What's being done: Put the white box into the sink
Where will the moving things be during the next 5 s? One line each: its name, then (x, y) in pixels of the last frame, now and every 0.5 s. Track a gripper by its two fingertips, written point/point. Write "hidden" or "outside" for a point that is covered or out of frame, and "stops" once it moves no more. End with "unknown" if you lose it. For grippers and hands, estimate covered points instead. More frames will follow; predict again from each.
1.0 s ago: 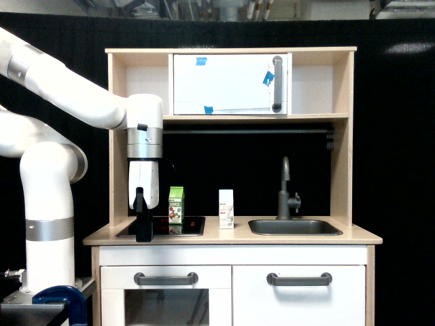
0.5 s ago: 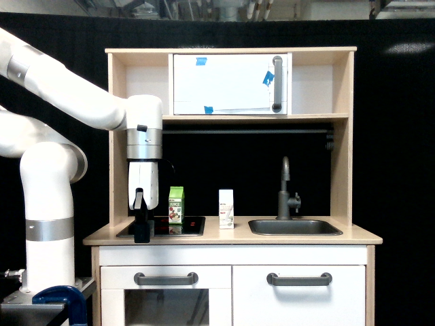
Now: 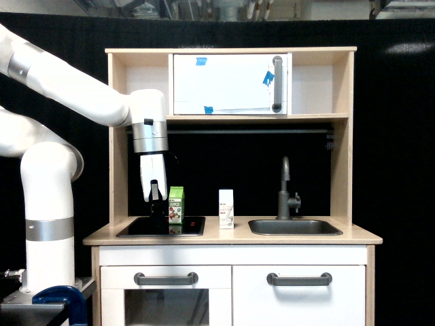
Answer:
gripper: (158, 222)/(159, 229) (168, 208)/(188, 217) (184, 207)/(217, 213) (196, 200)/(231, 205) (196, 196)/(231, 201) (197, 196)/(232, 200) (203, 193)/(236, 198) (210, 195)/(242, 199) (212, 199)/(242, 203) (222, 204)/(229, 205) (229, 202)/(229, 202)

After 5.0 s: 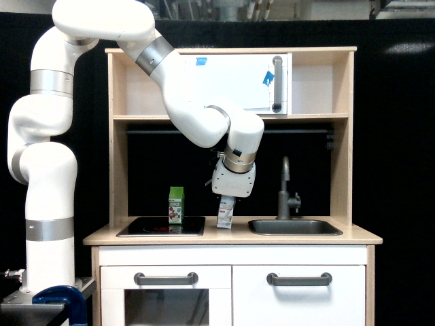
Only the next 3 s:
white milk carton: (226, 209) (259, 198) (281, 201) (287, 228) hidden hidden hidden
gripper: (229, 202)/(229, 202) (258, 195)/(258, 195) (280, 196)/(280, 196) (271, 192)/(296, 195) (252, 186)/(283, 190) (227, 180)/(259, 184) (214, 181)/(247, 186)

